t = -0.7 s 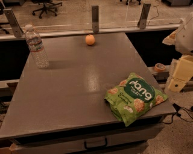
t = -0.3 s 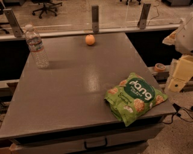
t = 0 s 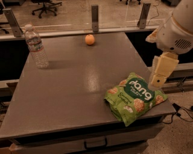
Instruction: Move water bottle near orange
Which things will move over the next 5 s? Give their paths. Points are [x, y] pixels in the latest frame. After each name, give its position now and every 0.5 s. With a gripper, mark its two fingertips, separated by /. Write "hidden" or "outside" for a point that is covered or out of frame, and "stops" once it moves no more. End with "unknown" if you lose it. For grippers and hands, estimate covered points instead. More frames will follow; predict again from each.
clear plastic water bottle: [37, 48] [37, 48] [37, 48] [37, 48] [37, 48] [37, 48] [37, 48] [39, 47] [41, 47] [56, 39] [61, 37]
robot gripper with yellow fingers: [153, 88]/[147, 40] [109, 80]/[102, 34] [93, 76]/[87, 32] [84, 73]/[82, 30] [64, 66]/[68, 29] [48, 61]/[54, 29] [35, 60]/[42, 32] [34, 56]/[39, 37] [33, 52]/[37, 42] [49, 45]/[53, 35] [53, 43]/[57, 33]

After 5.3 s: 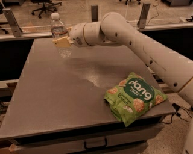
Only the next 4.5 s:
clear plastic water bottle: [61, 36] [79, 21] [100, 8] [107, 13] [109, 20] [107, 25] [104, 27] [102, 28] stops
robot gripper with yellow fingers: [53, 42]/[57, 32] [71, 27]/[76, 17] [92, 13]/[97, 3] [99, 17]/[104, 8] [101, 24]/[105, 16] [99, 28]/[103, 20] [96, 30]/[101, 23] [94, 33]/[99, 23] [91, 37]/[99, 22] [93, 38]/[102, 22]

